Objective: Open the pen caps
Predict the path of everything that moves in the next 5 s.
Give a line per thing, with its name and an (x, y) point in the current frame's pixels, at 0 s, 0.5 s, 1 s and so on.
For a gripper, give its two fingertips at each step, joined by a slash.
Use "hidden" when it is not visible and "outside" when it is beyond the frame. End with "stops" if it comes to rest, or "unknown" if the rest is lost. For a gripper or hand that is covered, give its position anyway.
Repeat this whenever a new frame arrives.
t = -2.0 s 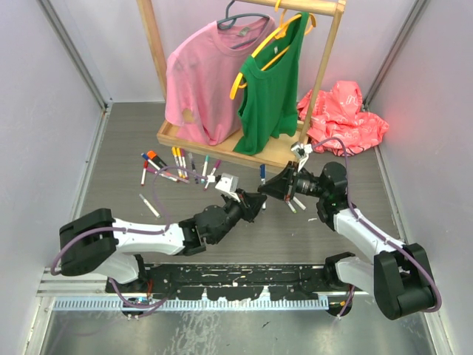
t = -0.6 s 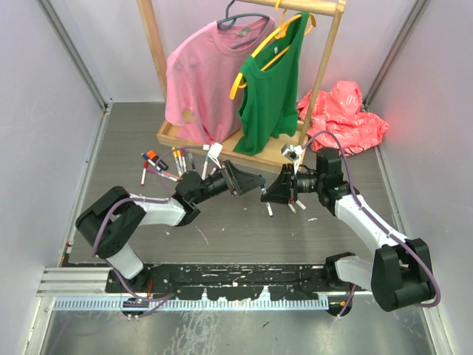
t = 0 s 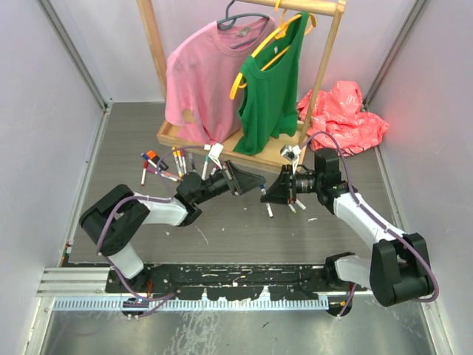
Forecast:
white marker with blue tip: (266, 200) (265, 200) (265, 199) (294, 189) (308, 195) (307, 201) stops
blue pen cap: (261, 183) (258, 186) (226, 148) (230, 171) (233, 183) (233, 185) (237, 188) (242, 186) stops
robot's left gripper: (264, 178)/(265, 179) (258, 178)/(259, 179) (219, 130)/(220, 130) (225, 167)/(225, 167) (232, 179)/(232, 179) (233, 181)/(234, 181) (235, 184)/(236, 184) (244, 184)/(245, 183) (243, 177)/(244, 177) (241, 181)/(243, 181) (241, 181)/(244, 181)
robot's right gripper: (261, 199)/(261, 197) (260, 199)/(260, 197) (259, 204)/(259, 202) (292, 185)/(294, 184) (306, 199)/(308, 197) (304, 201)/(306, 199) (303, 201)/(307, 198) (303, 194)/(307, 191) (302, 190)/(306, 187) stops

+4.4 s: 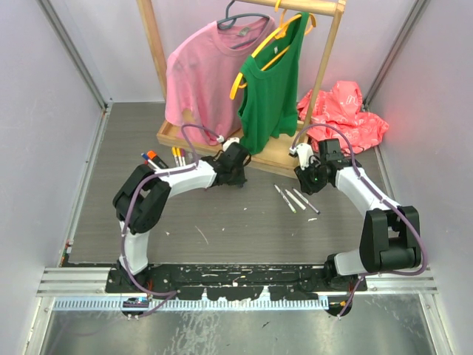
white marker with magenta tip: (211, 177) (211, 177) (211, 177) hidden hidden (211, 177) (211, 177) (212, 179) (212, 183) (224, 185) (241, 188)
magenta pen cap: hidden hidden hidden hidden hidden hidden hidden hidden (218, 168) (228, 167) (243, 168)
robot's left gripper: (241, 180)/(243, 180) (241, 181)/(244, 181) (240, 181)/(244, 181) (237, 177)/(242, 177) (210, 178)/(224, 182) (207, 175)/(218, 178) (209, 176)/(216, 178) (213, 179)/(215, 179) (210, 185)/(211, 185) (221, 185)/(222, 185) (243, 190)/(244, 190)
robot's right gripper: (302, 190)/(306, 187) (302, 190)/(306, 186) (301, 190)/(305, 186) (301, 190)/(305, 186) (301, 189)/(305, 185) (300, 189)/(305, 185) (300, 190)/(305, 186) (300, 190)/(304, 186) (293, 191)/(297, 186) (279, 189)/(282, 182) (274, 189)/(275, 181)

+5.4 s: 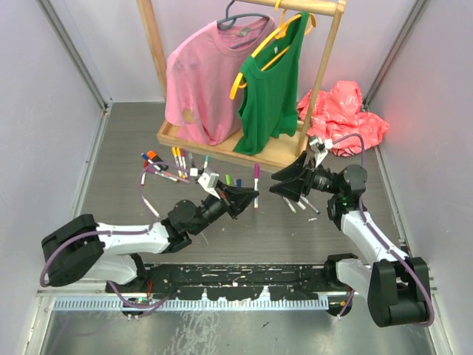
white marker with magenta tip: (256, 190) (269, 192) (270, 191) (271, 191) (273, 199) (273, 203) (273, 203) (273, 202) (274, 201) (286, 193) (297, 185)
magenta pen cap: (256, 171) (270, 172) (269, 172) (268, 172) (267, 182) (266, 186) (266, 186) (265, 184) (262, 182) (244, 176) (226, 171)
robot's left gripper: (257, 190)/(257, 191) (270, 192)/(270, 193) (271, 192)/(272, 193) (261, 194)/(272, 202) (249, 180)/(260, 198) (266, 187)/(272, 197) (272, 187)/(274, 190) (272, 187)/(273, 188) (270, 183)/(271, 183) (234, 135)/(235, 136) (220, 153)/(221, 154)
robot's right gripper: (270, 187)/(271, 176) (265, 191)/(265, 180) (265, 187)/(265, 185) (265, 185)/(265, 183) (266, 196)/(266, 194) (266, 201)/(266, 199) (266, 202)/(265, 200) (266, 203)/(266, 201) (265, 202)/(265, 201) (260, 203)/(260, 201) (282, 187)/(284, 185)

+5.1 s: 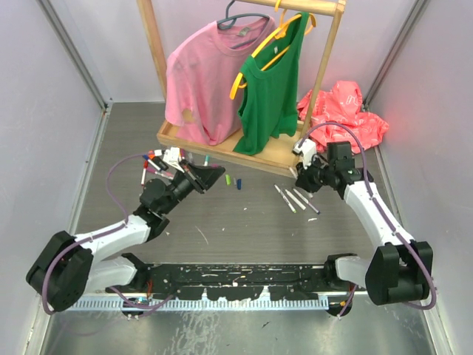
white marker with magenta tip: (301, 183) (310, 194) (315, 200) stops
magenta pen cap: (221, 169) hidden hidden hidden hidden hidden hidden hidden hidden (248, 183) (248, 183)
robot's left gripper: (222, 167)/(223, 167) (227, 179)/(228, 179) (227, 182)/(228, 182) (230, 186)/(231, 186) (245, 194)/(246, 194) (250, 188)/(252, 188) (249, 187)/(251, 188) (247, 184)/(251, 186) (246, 184)/(251, 186) (227, 176)/(244, 183) (206, 173)/(226, 179)
robot's right gripper: (297, 183)/(298, 182) (315, 195)/(317, 194) (314, 201)/(316, 199) (310, 201)/(312, 199) (309, 202)/(313, 199) (310, 192)/(315, 188) (311, 186)/(316, 182) stops

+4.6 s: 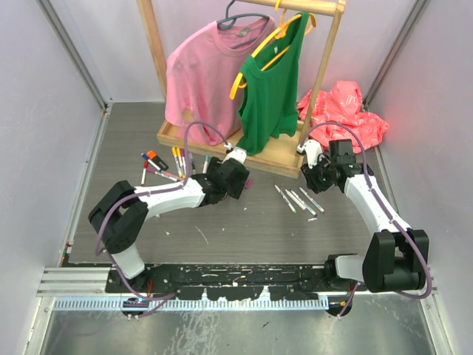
white marker with teal tip: (205, 171) hidden hidden (208, 172) (208, 173) (209, 180) (224, 185) (248, 191) (262, 192) (270, 191) (271, 190)
teal pen cap: (207, 158) hidden hidden hidden hidden (212, 166) (227, 167) (250, 172) (264, 173) (271, 172) (272, 172)
robot's left gripper: (215, 177)/(235, 186) (204, 170)/(224, 176) (199, 170)/(214, 173) (205, 172)/(212, 173) (207, 173)/(210, 174) (206, 180)/(209, 180) (223, 187)/(224, 187) (248, 191)/(250, 193) (260, 191)/(262, 192) (271, 193)/(272, 194) (271, 191)/(273, 192)
robot's right gripper: (308, 186)/(313, 182) (307, 186)/(313, 182) (307, 186)/(312, 182) (307, 186)/(312, 182) (306, 187)/(311, 182) (300, 185)/(305, 179) (280, 177)/(284, 168) (275, 188)/(278, 175) (272, 182)/(275, 176) (268, 183)/(270, 179) (265, 186)/(267, 184)

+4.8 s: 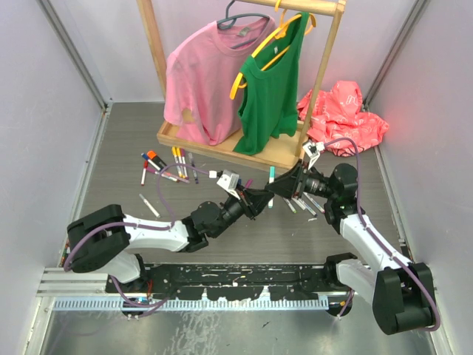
white marker with teal tip: (271, 190) (271, 190) (271, 192) (272, 196) (272, 197) (271, 197) (270, 197) (271, 197) (306, 182) (320, 193) (320, 194)
teal pen cap: (272, 172) (271, 172) (269, 174) (268, 178) (266, 176) (256, 155) (246, 134) (236, 118) hidden hidden hidden
robot's left gripper: (271, 191)/(273, 193) (269, 191)/(273, 194) (252, 186)/(265, 195) (256, 174)/(263, 179) (268, 178)/(272, 179) (272, 179)/(274, 179) (270, 173)/(271, 173) (238, 114)/(239, 115) (226, 161)/(227, 161) (231, 180)/(231, 180) (234, 189)/(235, 189)
robot's right gripper: (265, 186)/(267, 183) (266, 186)/(267, 185) (267, 186)/(267, 184) (266, 193)/(267, 191) (267, 195)/(267, 193) (266, 195)/(267, 193) (266, 192)/(266, 190) (265, 196)/(266, 194) (300, 179)/(303, 177) (322, 193)/(325, 191) (317, 195)/(319, 193)

